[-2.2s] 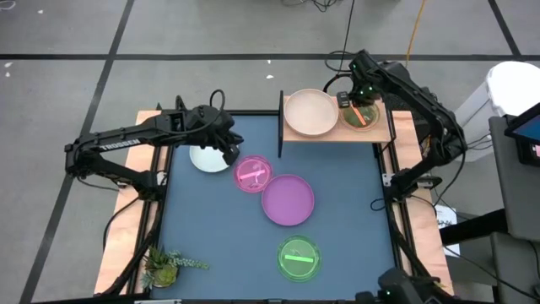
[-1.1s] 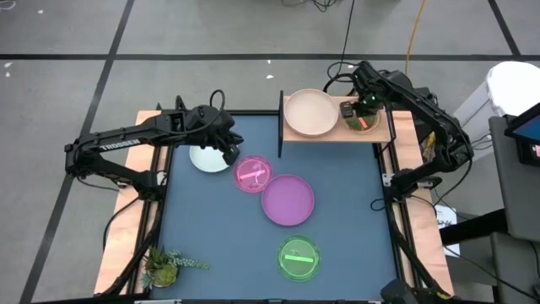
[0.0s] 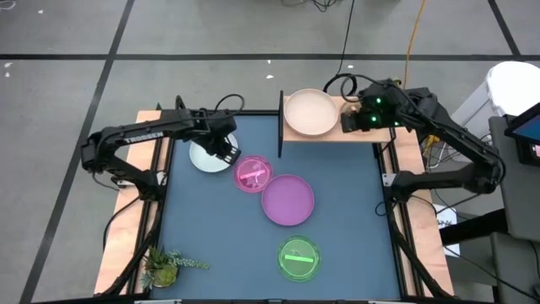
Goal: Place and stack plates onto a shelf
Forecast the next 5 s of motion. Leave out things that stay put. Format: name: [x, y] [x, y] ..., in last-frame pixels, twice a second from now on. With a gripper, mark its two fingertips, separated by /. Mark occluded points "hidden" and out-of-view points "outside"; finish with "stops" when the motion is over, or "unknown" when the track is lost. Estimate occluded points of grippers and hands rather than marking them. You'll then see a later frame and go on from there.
white plate: [213, 150] [213, 150] [213, 150] [213, 150] [213, 150] [215, 149] [217, 148] [220, 147] [222, 138] [224, 126] [236, 110]
robot's left gripper: [225, 153]/[228, 155] [203, 137]/[212, 140] [189, 131]/[198, 133] [187, 134]/[196, 136] [183, 154]/[192, 155] [189, 157]/[194, 156] [195, 154]/[199, 153] [198, 152]/[199, 152] [200, 146]/[200, 145] [202, 135]/[203, 135] [211, 124]/[211, 123]
robot's right gripper: [340, 121]/[340, 121] [321, 136]/[321, 136] [318, 145]/[318, 145] [317, 150]/[317, 150] [317, 152]/[317, 152] [317, 150]/[317, 150] [318, 147]/[318, 147] [318, 147]/[318, 147] [318, 147]/[318, 147] [318, 148]/[318, 148] [321, 151]/[321, 151]

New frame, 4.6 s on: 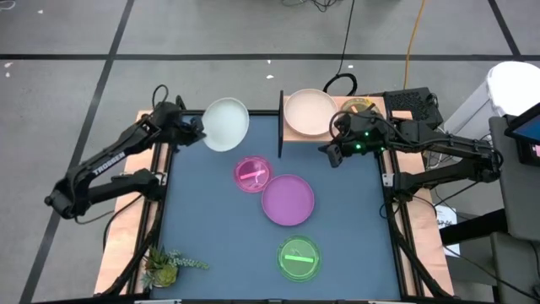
white plate: [224, 124] [239, 107] [253, 89] [269, 72] [294, 62] [312, 71] [314, 89] [315, 104] [313, 106] stops
robot's left gripper: [205, 136]/[206, 136] [211, 119]/[211, 119] [223, 98]/[224, 98] [246, 85]/[247, 85] [270, 73]/[270, 73] [287, 80]/[287, 80] [292, 97]/[292, 97] [289, 105]/[289, 105] [288, 108]/[289, 107] stops
robot's right gripper: [318, 148]/[318, 148] [322, 151]/[322, 151] [325, 157]/[325, 157] [328, 162]/[328, 162] [338, 166]/[338, 166] [348, 165]/[348, 165] [350, 161]/[350, 161] [351, 160]/[351, 160] stops

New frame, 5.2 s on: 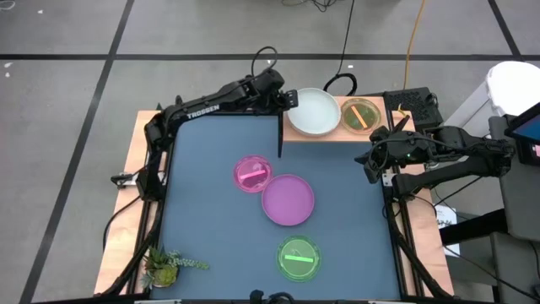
robot's left gripper: [284, 107]/[292, 106] [284, 104]/[292, 104] [292, 99]/[292, 99] [293, 104]/[293, 104] [290, 100]/[290, 100] [288, 103]/[288, 103] [290, 100]/[290, 101] [281, 103]/[281, 103] [261, 128]/[261, 128] [283, 115]/[283, 115] [294, 112]/[294, 112]
robot's right gripper: [355, 160]/[355, 160] [354, 160]/[354, 160] [354, 160]/[354, 160] [354, 160]/[354, 160] [354, 160]/[354, 160] [354, 159]/[354, 159] [352, 156]/[352, 156] [335, 169]/[335, 169] [334, 178]/[334, 178] [325, 197]/[325, 197] [323, 213]/[323, 213]

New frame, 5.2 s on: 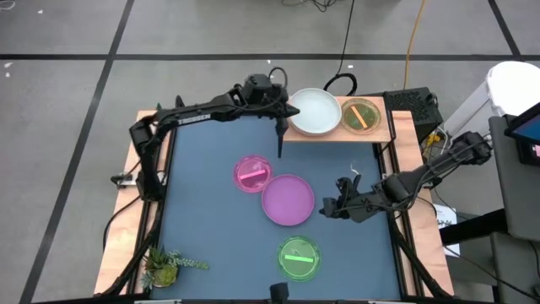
robot's left gripper: [298, 112]/[298, 112] [295, 110]/[295, 110] [283, 120]/[283, 120] [287, 140]/[287, 140] [288, 144]/[288, 144] [287, 145]/[287, 145] [274, 144]/[274, 144] [269, 156]/[269, 156] [268, 189]/[268, 189] [259, 234]/[259, 234] [241, 243]/[241, 243]
robot's right gripper: [320, 211]/[320, 211] [312, 176]/[312, 176] [345, 117]/[345, 117] [347, 113]/[347, 113] [341, 112]/[341, 112] [341, 111]/[341, 111] [330, 141]/[330, 141] [323, 189]/[323, 189] [322, 227]/[322, 227] [316, 244]/[319, 240] [317, 249]/[321, 245]

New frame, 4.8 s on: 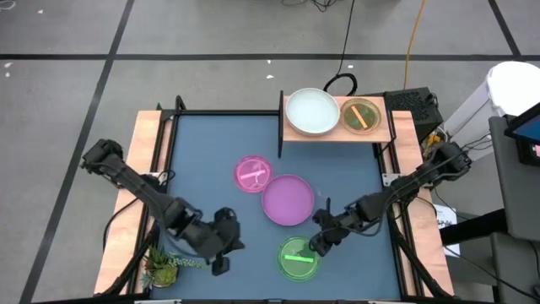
robot's left gripper: [245, 246]/[245, 247] [239, 240]/[239, 240] [239, 240]/[239, 240] [244, 231]/[244, 231] [245, 229]/[245, 229] [245, 229]/[245, 229] [245, 229]/[245, 229] [245, 229]/[245, 229] [245, 228]/[245, 228] [248, 221]/[248, 222] [248, 222]/[248, 222]

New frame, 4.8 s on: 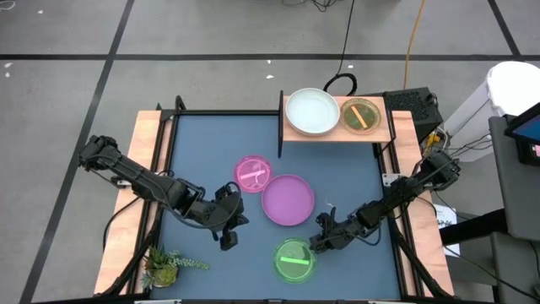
translucent green plate: [294, 260] [292, 253] [286, 236] [287, 209] [291, 168] [305, 139] [327, 121] [358, 112] [367, 106] stops
robot's left gripper: [248, 222]/[248, 222] [248, 221]/[248, 222] [248, 221]/[248, 222] [250, 208]/[250, 208] [241, 158]/[241, 159] [240, 140]/[240, 140] stops
robot's right gripper: [310, 248]/[310, 248] [308, 242]/[308, 242] [304, 229]/[304, 229] [305, 207]/[305, 207] [310, 172]/[310, 172] [324, 145]/[324, 145] [349, 129]/[349, 129] [377, 119]/[377, 119] [383, 116]/[383, 116] [376, 121]/[376, 121] [381, 120]/[381, 120]

